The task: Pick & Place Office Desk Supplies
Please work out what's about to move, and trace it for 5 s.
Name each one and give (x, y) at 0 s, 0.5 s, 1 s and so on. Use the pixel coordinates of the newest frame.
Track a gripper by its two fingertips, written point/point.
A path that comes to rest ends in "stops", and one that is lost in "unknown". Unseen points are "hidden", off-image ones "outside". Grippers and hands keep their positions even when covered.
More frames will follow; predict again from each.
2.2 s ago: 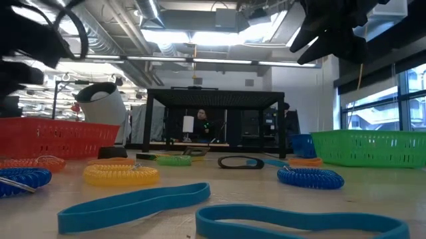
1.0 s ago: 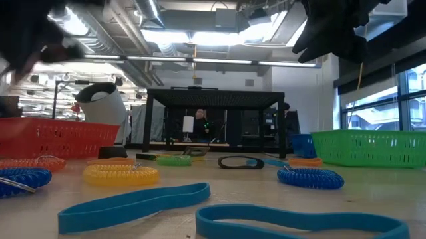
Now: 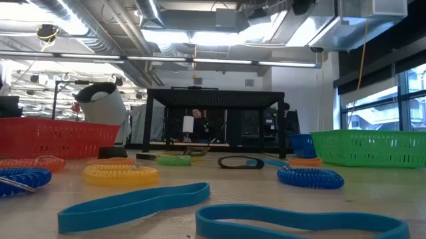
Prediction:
red rubber band: hidden hidden hidden hidden (265, 14) (310, 83) (310, 116) hidden hidden hidden hidden
robot's left gripper: outside outside outside outside (243, 6)/outside (227, 24)/(233, 12) (216, 31)/(221, 20) (211, 38)/(217, 26) (161, 73)/(168, 56) (68, 108)/(60, 98) (44, 165)/(19, 173)
robot's right gripper: outside outside outside outside (269, 30)/(269, 30) (323, 88)/(323, 88) (323, 125)/(324, 125) (321, 130)/(331, 128) (316, 96)/(328, 98) (314, 84)/(323, 87) (314, 82)/(322, 86)

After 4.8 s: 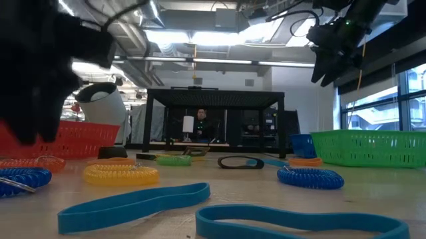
red-orange coil keychain: (31, 165) (25, 164) (91, 130) (161, 73) (231, 15) (245, 3) (247, 2) (253, 10) (296, 48) (350, 96) (363, 121)
robot's left gripper: (49, 145)/(29, 148) (42, 177)/(25, 183) (96, 124)/(95, 124) (221, 25)/(221, 24) (239, 7)/(239, 6) (240, 4)/(241, 3) (243, 1)/(243, 0) outside (234, 27)/(245, 12) (230, 35)/(242, 20) (230, 35)/(242, 21)
robot's right gripper: (314, 82)/(323, 86) (313, 81)/(322, 85) (311, 76)/(319, 82) (284, 12)/(286, 30) outside/(276, 1) outside/(254, 8) outside/(253, 5) outside (293, 49)/(293, 50) (353, 97)/(353, 97) (369, 126)/(369, 126)

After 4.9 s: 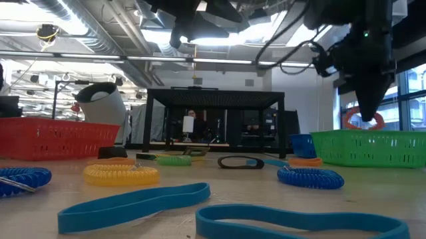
yellow coil keychain: (121, 175) (121, 175) (121, 175) (121, 175) (121, 175) (118, 174) (134, 151) (230, 37) (259, 5) (265, 2) (267, 2)
robot's left gripper: (230, 35)/(242, 21) (232, 32)/(244, 17) (218, 63)/(229, 48) (124, 94)/(98, 75) (128, 160)/(89, 156) (104, 201)/(90, 205) (129, 140)/(128, 140) (244, 9)/(244, 8) outside outside outside
robot's right gripper: (366, 122)/(367, 121) (372, 128)/(374, 128) (366, 103)/(373, 106) (345, 78)/(352, 85) (342, 79)/(350, 87) (341, 79)/(348, 86) (338, 76)/(346, 84) outside/(284, 6) outside outside/(262, 6) (260, 1)/(259, 5)

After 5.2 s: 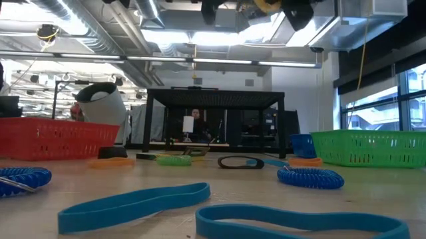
yellow coil keychain: (268, 2) (339, 68) hidden hidden hidden hidden hidden hidden hidden hidden hidden
blue coil keychain: (18, 181) (18, 181) (18, 181) (18, 181) (18, 181) (20, 180) (28, 176) (116, 109) (248, 9) (268, 1) (268, 1)
robot's left gripper: outside (253, 14)/(259, 1) (247, 30)/(255, 16) (199, 69)/(206, 55) (85, 88)/(73, 70) (6, 180)/outside outside (122, 96)/(122, 96) outside outside outside
robot's right gripper: (262, 3)/(261, 5) (341, 74)/(341, 74) (365, 123)/(366, 123) (356, 119)/(364, 120) (320, 75)/(330, 82) (317, 72)/(326, 81) (316, 72)/(326, 81) (302, 56)/(306, 68) (309, 5)/(289, 20) (289, 11)/(277, 22) (289, 7)/(279, 22)

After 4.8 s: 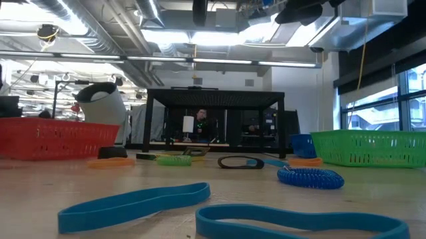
blue coil keychain: (268, 1) hidden hidden hidden hidden (370, 119) hidden hidden hidden hidden hidden
robot's left gripper: outside outside outside outside outside (249, 20)/(259, 2) (250, 19)/outside (242, 21)/outside (152, 102)/(157, 88) (48, 103)/(2, 76) outside
robot's right gripper: (288, 10)/(278, 23) outside/(274, 8) outside outside (297, 30)/(297, 32) (361, 100)/(361, 101) (377, 131)/(378, 130) (369, 117)/(371, 117) (346, 78)/(348, 85) (338, 59)/(342, 72) (336, 59)/(341, 71)

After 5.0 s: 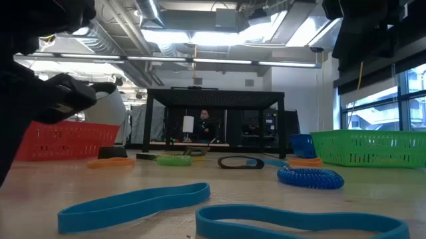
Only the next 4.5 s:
blue coil keychain: hidden hidden hidden (252, 21) (265, 4) (274, 6) (287, 18) (327, 59) (372, 118) hidden
robot's left gripper: outside outside (194, 84)/(194, 84) (248, 17)/(248, 17) (258, 1)/(258, 1) outside outside (244, 32)/(262, 17) (220, 78)/(235, 68) (180, 116)/(190, 108)
robot's right gripper: (336, 59)/(341, 71) (331, 59)/(338, 71) (310, 26)/(314, 46) outside/(288, 8) outside/(275, 16) outside/(274, 14) (276, 3)/(275, 6) (338, 64)/(338, 64) (378, 124)/(378, 124) (384, 131)/(382, 131)

